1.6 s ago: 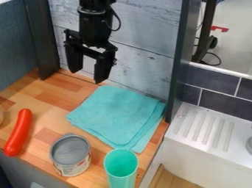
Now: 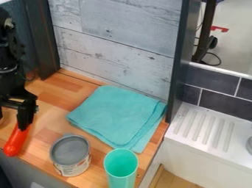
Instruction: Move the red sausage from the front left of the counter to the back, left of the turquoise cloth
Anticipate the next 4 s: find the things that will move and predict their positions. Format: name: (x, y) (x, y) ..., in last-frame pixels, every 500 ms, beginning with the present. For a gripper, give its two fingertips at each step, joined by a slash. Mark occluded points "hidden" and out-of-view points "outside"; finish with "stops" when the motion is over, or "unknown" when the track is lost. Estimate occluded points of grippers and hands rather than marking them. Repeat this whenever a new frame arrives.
red sausage: (19, 133) (19, 133) (19, 133) (18, 119) (25, 107) (44, 99) (64, 91) (66, 92) (67, 93)
black robot gripper: (0, 118)/(23, 129) (2, 129)/(27, 135) (5, 139)/(31, 142) (8, 123)/(28, 126) (19, 110)/(35, 113) (38, 102)/(53, 105) (58, 94)/(71, 96) (59, 94)/(75, 97) (51, 82)/(73, 82)

